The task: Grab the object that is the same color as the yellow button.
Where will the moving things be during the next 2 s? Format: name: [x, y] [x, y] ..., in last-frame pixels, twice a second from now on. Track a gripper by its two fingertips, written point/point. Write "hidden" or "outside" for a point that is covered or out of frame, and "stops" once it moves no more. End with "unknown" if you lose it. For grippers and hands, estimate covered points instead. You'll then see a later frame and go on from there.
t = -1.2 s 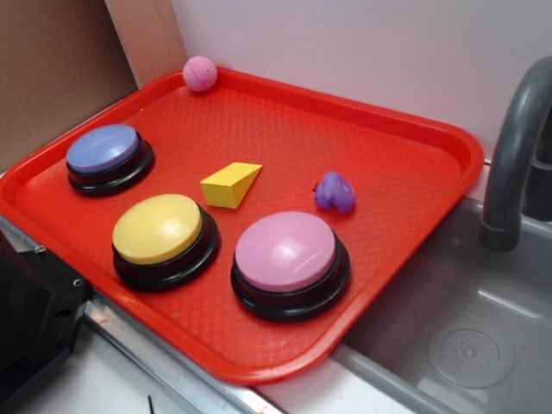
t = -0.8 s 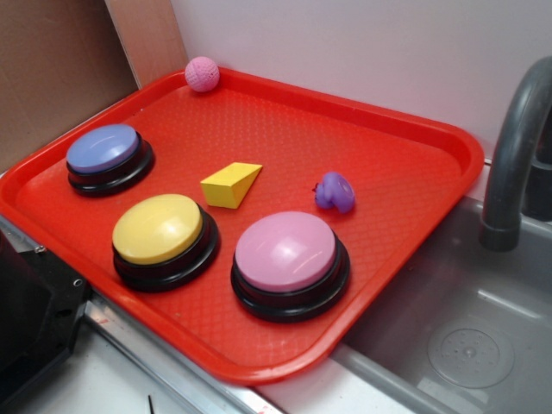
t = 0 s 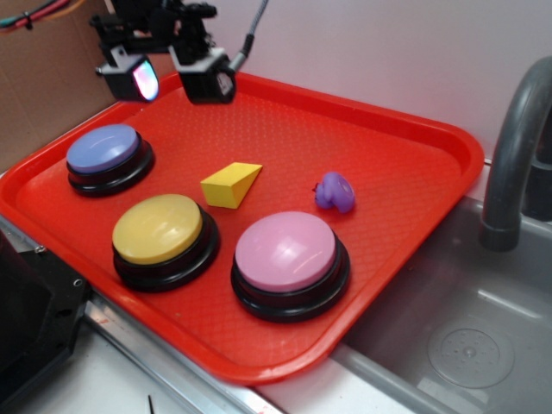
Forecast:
yellow wedge block: [229, 184] [229, 184] [229, 177] [228, 162] [226, 146]
robot's right gripper: [157, 118]/[217, 120] [166, 172]/[228, 173] [202, 194]/[263, 198] [218, 203]/[276, 210] [220, 179]/[260, 191]

